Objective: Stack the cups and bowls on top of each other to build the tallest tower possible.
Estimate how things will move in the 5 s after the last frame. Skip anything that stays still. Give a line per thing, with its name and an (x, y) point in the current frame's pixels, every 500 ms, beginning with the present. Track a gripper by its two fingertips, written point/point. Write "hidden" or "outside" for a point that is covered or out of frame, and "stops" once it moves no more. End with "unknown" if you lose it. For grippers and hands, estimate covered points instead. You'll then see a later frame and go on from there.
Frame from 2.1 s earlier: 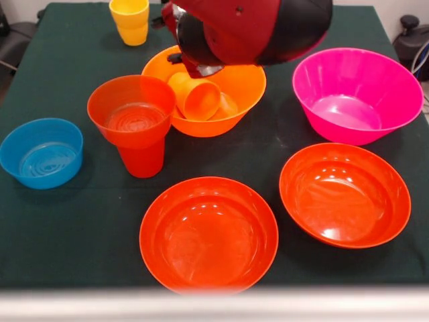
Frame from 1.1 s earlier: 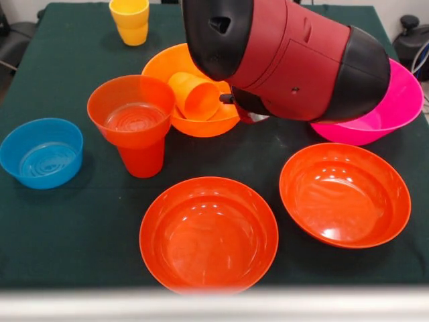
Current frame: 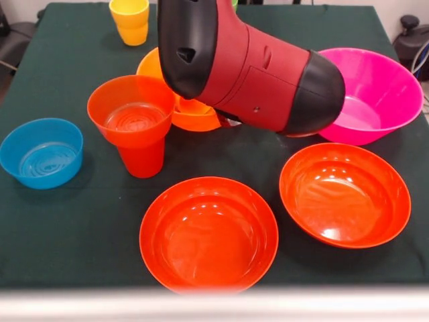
large orange bowl: (198, 85) (193, 80) (190, 77) stops
small orange cup: (190, 93) (185, 87) (182, 84) (180, 82) (180, 82) (180, 82) (180, 82) (180, 82) (182, 82) (185, 81) (189, 79)
gripper: (205, 102)/(195, 79) (196, 100)/(186, 77) (184, 91)/(182, 86) (178, 86)/(178, 86) (188, 63)/(188, 63) (175, 47)/(175, 47) (154, 77)/(154, 77) (159, 80)/(159, 80) (164, 82)/(164, 82) (165, 81)/(165, 81) (174, 90)/(166, 68)

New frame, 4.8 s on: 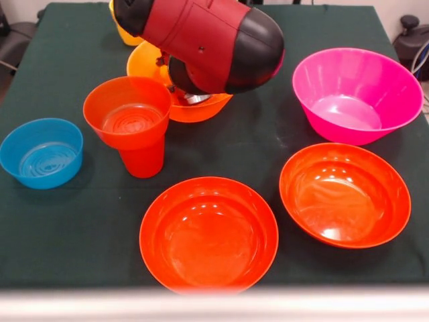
large orange bowl: (188, 76) (191, 76) (198, 76) (199, 78) stops
small orange cup: (186, 80) (193, 77) (202, 76) (204, 78) (204, 78) (204, 78) (201, 82) (199, 87) (194, 91) (190, 93) (189, 93)
gripper: (168, 90)/(161, 72) (184, 87)/(177, 65) (191, 87)/(184, 64) (195, 87)/(188, 63) (205, 88)/(198, 64) (229, 95)/(221, 71) (236, 98)/(228, 74) (241, 93)/(233, 70) (230, 90)/(223, 67) (201, 80)/(195, 56) (186, 86)/(179, 61)

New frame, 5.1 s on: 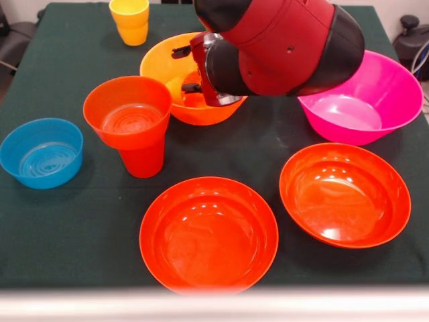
large orange bowl: (202, 78) (204, 87) stops
small orange cup: (189, 93) (188, 96) (183, 93) (187, 95) (206, 101) (198, 104) (197, 103) (195, 102) (192, 101) (200, 103) (202, 104)
gripper: (183, 89)/(176, 64) (153, 95)/(152, 92) (150, 89)/(150, 89) (159, 69)/(159, 69) (166, 39)/(166, 39) (126, 3)/(126, 3) outside (119, 7)/(119, 7) (148, 31)/(142, 4) (162, 41)/(156, 14) (190, 57)/(184, 30)

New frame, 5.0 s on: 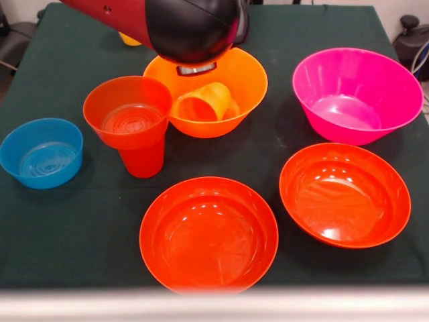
gripper: (191, 59)/(185, 31) (192, 68)/(188, 40) (179, 75)/(174, 46) (175, 68)/(171, 37) (201, 74)/(197, 43) (202, 83)/(200, 52) (188, 84)/(187, 53) (189, 85)/(188, 53) (205, 93)/(204, 61) (217, 95)/(215, 64) (237, 115)/(236, 86)

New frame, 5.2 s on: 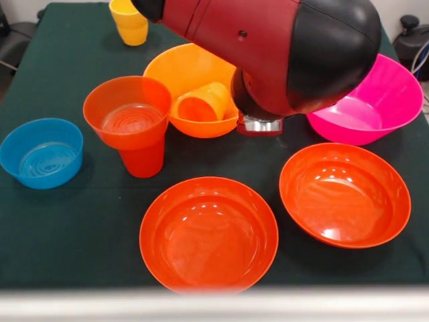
small translucent orange bowl: (127, 112) (127, 112) (127, 112) (123, 112) (106, 118) (37, 144) (36, 150) stops
gripper: (240, 123)/(239, 94) (221, 122)/(221, 94) (172, 116)/(174, 88) (182, 118)/(184, 90) (188, 118)/(190, 90) (46, 102)/(44, 73) (19, 49)/(25, 21) (65, 18)/outside (70, 50)/(72, 20) (73, 69)/(73, 42) (81, 65)/(81, 39)

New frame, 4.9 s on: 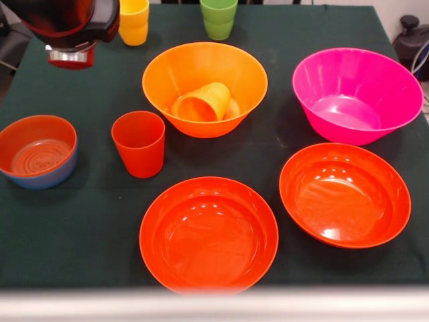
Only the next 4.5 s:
gripper: (80, 65)/(80, 38) (86, 72)/(86, 46) (86, 88)/(86, 64) (87, 88)/(88, 64) (106, 80)/(105, 55) (113, 108)/(111, 82) (131, 119)/(127, 92) (129, 111)/(129, 111) (126, 109)/(126, 109) (121, 116)/(117, 89)

